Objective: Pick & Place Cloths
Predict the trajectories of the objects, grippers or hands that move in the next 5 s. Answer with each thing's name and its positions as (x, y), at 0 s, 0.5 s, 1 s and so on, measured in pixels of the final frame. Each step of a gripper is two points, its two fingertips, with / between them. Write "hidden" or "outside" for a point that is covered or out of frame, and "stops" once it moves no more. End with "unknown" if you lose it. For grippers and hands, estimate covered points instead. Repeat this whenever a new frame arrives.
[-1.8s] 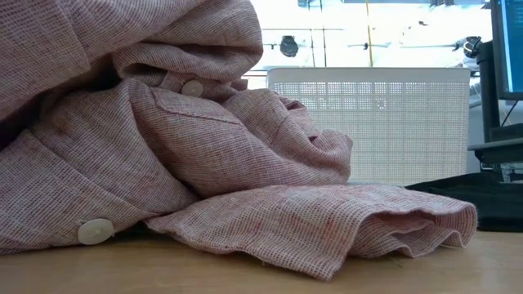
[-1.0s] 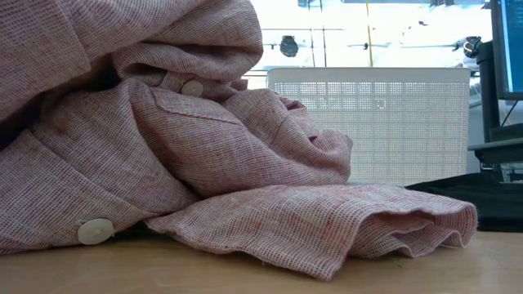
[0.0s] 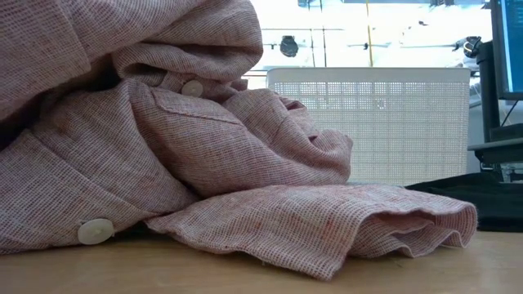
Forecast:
pink woven button shirt: (184, 139) (184, 139) (184, 139) (184, 139) (184, 139) (184, 139) (184, 139) (184, 139) (212, 139) (241, 139) (259, 134)
grey cloth: (355, 188) (355, 188) (355, 188) (355, 188) (355, 188) (355, 188) (355, 188) (358, 186) (410, 180) (462, 173) hidden
black robot gripper: outside outside outside (354, 25)/(373, 8) (345, 75)/(374, 70) (335, 137)/(376, 147) (315, 167)/(351, 180) (331, 181)/(347, 185) (376, 168)/(390, 172) (421, 155)/(433, 159) (404, 96)/(413, 99)

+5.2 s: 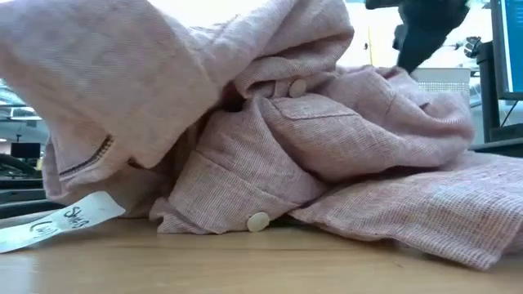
pink woven button shirt: (266, 132) (331, 139) (328, 135) (328, 135) (325, 135) (311, 131) stops

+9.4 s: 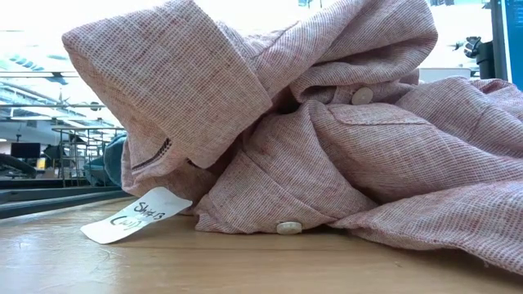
black robot gripper: outside outside outside outside outside (449, 123)/(490, 135) (442, 158)/(482, 170) (448, 173)/(479, 181) (466, 179)/(481, 184) (501, 173)/(512, 177) outside

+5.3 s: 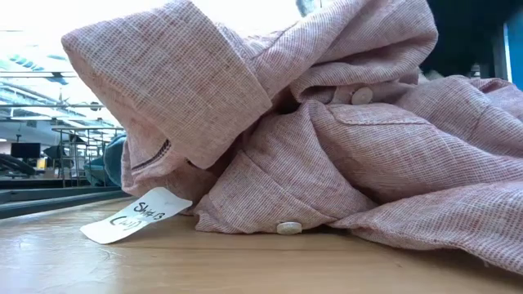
black cloth: (454, 39) (319, 7) hidden hidden hidden hidden hidden hidden hidden hidden hidden

